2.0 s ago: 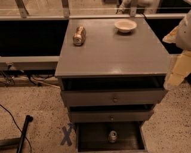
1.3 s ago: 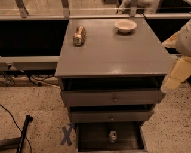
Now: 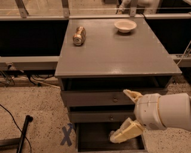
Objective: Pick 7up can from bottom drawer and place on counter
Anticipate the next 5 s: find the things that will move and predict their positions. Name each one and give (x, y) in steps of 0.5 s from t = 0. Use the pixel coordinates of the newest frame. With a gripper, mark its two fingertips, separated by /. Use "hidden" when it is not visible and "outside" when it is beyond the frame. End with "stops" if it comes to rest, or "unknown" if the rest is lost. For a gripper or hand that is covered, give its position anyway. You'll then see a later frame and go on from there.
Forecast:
robot gripper: (124, 91)/(111, 140) (134, 104)/(118, 146) (144, 117)/(125, 152) (146, 119)/(127, 152) (145, 120)/(126, 152) (141, 118)/(122, 149) (134, 123)/(115, 150) (131, 124)/(113, 152) (130, 125)/(112, 152) (127, 126)/(111, 152) (124, 127)/(108, 152)

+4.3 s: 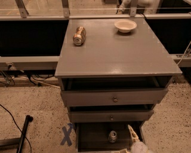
robot gripper: (128, 125)/(111, 152) (125, 127)/(109, 152) (123, 128)/(107, 152) (120, 129)/(105, 152) (121, 129)/(106, 152) (121, 129)/(107, 152) (122, 128)/(107, 150) (122, 127)/(107, 147) (122, 127)/(106, 146) (121, 129)/(106, 145) (119, 130)/(107, 143)

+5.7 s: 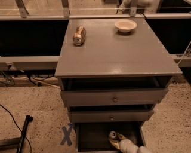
green and silver 7up can: (113, 137) (113, 138) (114, 139) (114, 140) (113, 140) (113, 140) (113, 140) (113, 140) (113, 140) (115, 140) (116, 139)
robot gripper: (117, 133)/(109, 139) (117, 133)/(108, 144) (118, 133)/(106, 148) (118, 134)/(105, 152) (118, 135)/(105, 152) (118, 135)/(106, 152) (118, 134)/(106, 151) (117, 132)/(104, 149) (116, 130)/(104, 145) (116, 132)/(108, 142) (117, 133)/(111, 139)

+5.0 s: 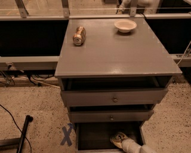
green and silver 7up can: (116, 139) (116, 142) (117, 145) (121, 144) (125, 143) (132, 137) (144, 120) (145, 111) (142, 103) (133, 85) (125, 66)
robot gripper: (117, 133)/(111, 139) (115, 135)/(110, 142) (115, 137)/(110, 148) (119, 136)/(114, 148) (123, 134)/(119, 148) (128, 128)/(126, 143) (138, 111)/(137, 128) (139, 101)/(138, 118) (135, 94)/(134, 111) (127, 74)/(128, 92) (118, 54)/(122, 72)

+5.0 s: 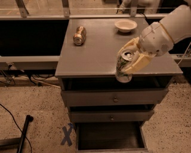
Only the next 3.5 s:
green and silver 7up can: (125, 66) (129, 55) (130, 45) (134, 45) (134, 48) (138, 55) stops
robot gripper: (118, 54)/(122, 72) (124, 44)/(124, 58) (127, 35)/(125, 47) (131, 34)/(127, 46) (131, 37)/(127, 49) (140, 31)/(127, 54) (141, 29)/(129, 53) (147, 26)/(138, 55)

